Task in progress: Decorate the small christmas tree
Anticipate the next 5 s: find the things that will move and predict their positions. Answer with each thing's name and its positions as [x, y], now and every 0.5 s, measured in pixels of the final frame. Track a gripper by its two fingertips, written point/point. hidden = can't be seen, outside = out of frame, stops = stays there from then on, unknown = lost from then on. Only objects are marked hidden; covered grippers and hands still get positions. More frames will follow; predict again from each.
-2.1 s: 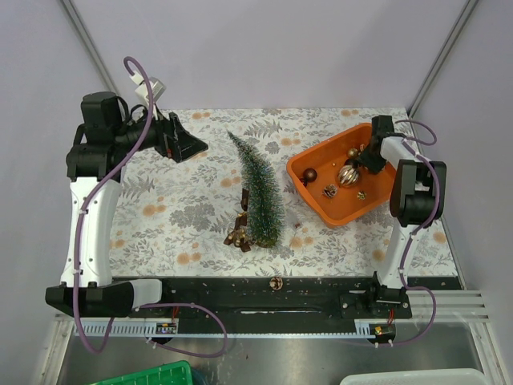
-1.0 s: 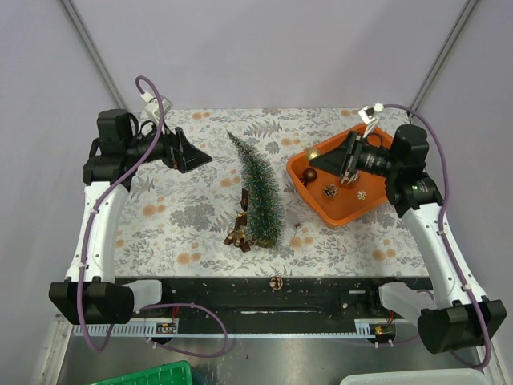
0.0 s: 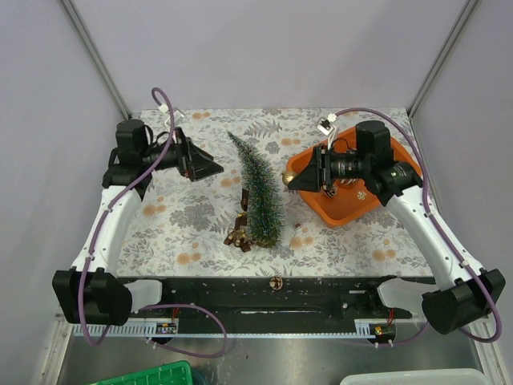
small gold ball ornament: [289, 178] [291, 167] [284, 172] [279, 179] [276, 176] [275, 171] [275, 167] [272, 165] [273, 162] [275, 165] [278, 171]
robot's left gripper: [214, 158]/[224, 168] [229, 159]/[236, 168] [236, 162]/[241, 169] [236, 163]/[241, 168] [237, 163]/[241, 169] [237, 163]/[241, 169] [244, 167]/[248, 173] [245, 167]/[248, 173] stops
robot's right gripper: [289, 186]/[292, 183] [291, 176]/[295, 173] [282, 181]/[287, 178] [281, 187]/[285, 184] [275, 183]/[280, 179] [276, 181]/[280, 177] [276, 174]/[280, 169] [273, 173]/[277, 168] [274, 170]/[279, 165] [272, 167]/[277, 162] [280, 187]/[285, 182]

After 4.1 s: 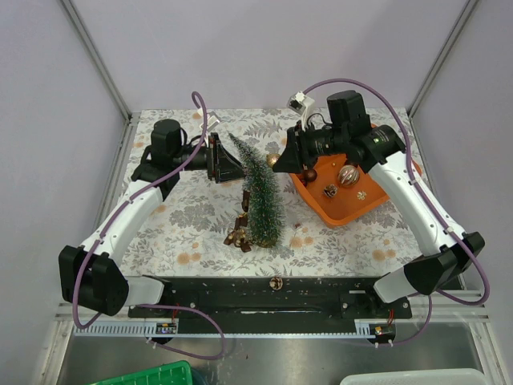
small gold ball ornament: [273, 160] [276, 167] [278, 173] [281, 176] [284, 180] [286, 179] [283, 173] stops
robot's left gripper: [247, 169]/[250, 174] [248, 170]/[251, 175] [248, 170]/[251, 175] [248, 170]/[251, 175] [248, 170]/[251, 175] [248, 168]/[251, 174] [242, 167]/[246, 174] [225, 163]/[234, 174] [210, 164]/[221, 174] [193, 166]/[206, 168] [191, 166]/[206, 169]
robot's right gripper: [273, 169]/[278, 164] [272, 172]/[277, 167] [279, 184]/[284, 180] [280, 187]/[286, 182] [280, 189]/[288, 182] [283, 189]/[294, 180] [294, 184]/[309, 174] [329, 155]/[353, 157] [369, 154]/[394, 166] [381, 164]/[401, 175] [375, 165]/[393, 176]

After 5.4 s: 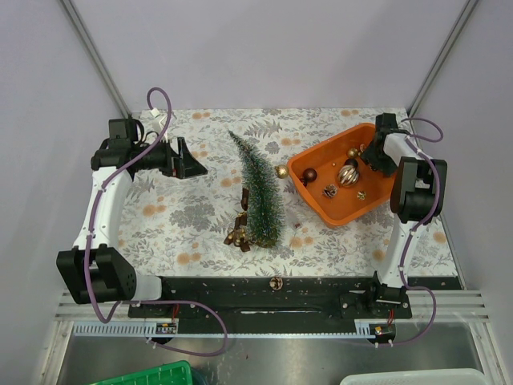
brown pine cone: [375, 166] hidden [378, 166] [378, 166] [378, 166] [378, 166] [378, 166] [379, 167] [379, 166] [379, 167] [362, 156]
robot's left gripper: [192, 167]/[207, 170] [194, 169]/[208, 172] [197, 168]/[210, 172] [201, 168]/[214, 173] stops
robot's right gripper: [369, 165]/[385, 176] [370, 168]/[380, 175] [368, 158]/[375, 164] [364, 161]/[379, 172] [373, 165]/[387, 175] [373, 168]/[384, 176] [377, 167]/[383, 171] [374, 164]/[389, 174] [377, 165]/[388, 172] [378, 166]/[386, 171] [370, 152]/[376, 157]

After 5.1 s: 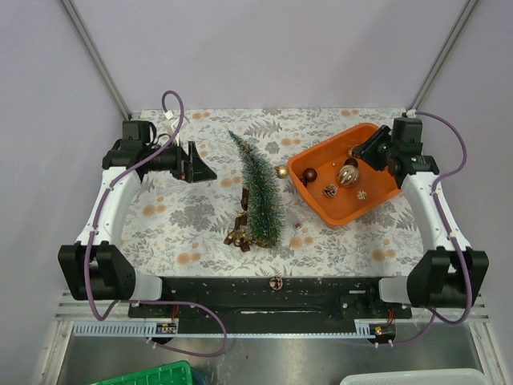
brown pine cone: [356, 152] [311, 144] [290, 155] [284, 169] [279, 165] [276, 161] stops
robot's left gripper: [204, 170]/[217, 175] [213, 165]/[225, 172] [215, 156]/[227, 163] [224, 158]/[237, 164] [228, 160]/[241, 167] stops
robot's right gripper: [355, 150]/[360, 156] [311, 144]/[316, 146] [289, 159]/[295, 159] [284, 170]/[291, 168] [279, 166]/[286, 165] [275, 162]/[283, 161] stops

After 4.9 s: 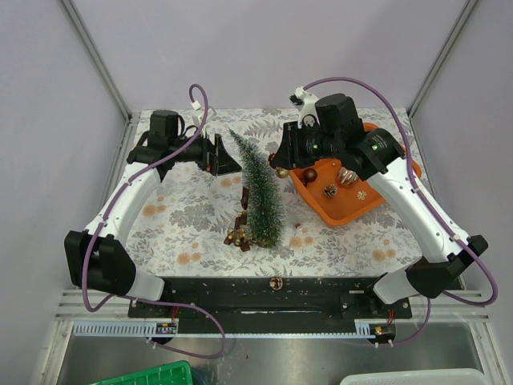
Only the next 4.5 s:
brown pine cone: [273, 160] [273, 157] [274, 154] [275, 159] [280, 155] [276, 160] [278, 172] [278, 176] [285, 188] [317, 237]
robot's right gripper: [273, 162]/[280, 161] [273, 158]/[280, 156] [273, 157]/[280, 155] [273, 161]/[281, 159] [278, 158]/[286, 156] [274, 163]/[282, 161] [276, 174]/[284, 172] [274, 175]/[284, 173] [277, 177]/[290, 173] [281, 176]/[295, 171]

